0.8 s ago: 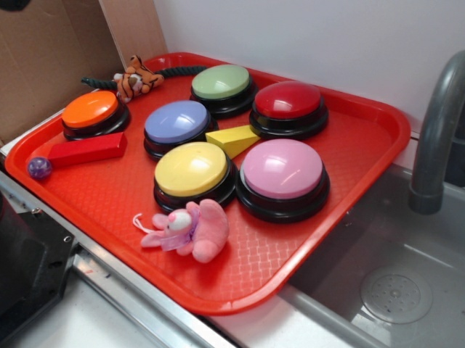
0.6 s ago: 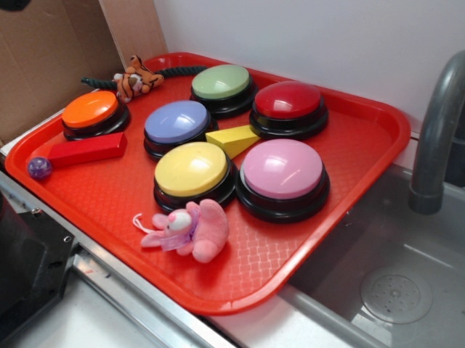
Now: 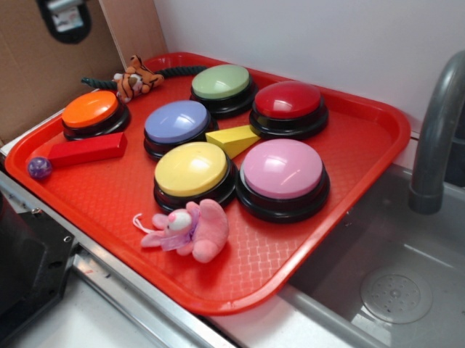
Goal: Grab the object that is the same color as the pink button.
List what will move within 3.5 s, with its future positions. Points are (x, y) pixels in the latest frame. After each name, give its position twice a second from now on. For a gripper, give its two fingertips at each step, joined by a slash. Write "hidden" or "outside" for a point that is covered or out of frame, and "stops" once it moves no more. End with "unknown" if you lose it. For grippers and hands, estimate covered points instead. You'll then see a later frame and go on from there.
robot's right gripper: (67, 6)/(81, 30) (152, 51)/(126, 87) (190, 123)/(147, 163) (222, 161)/(173, 203) (234, 190)/(185, 230) (235, 209)/(189, 248) (229, 224)/(203, 247) (226, 227)/(209, 245)

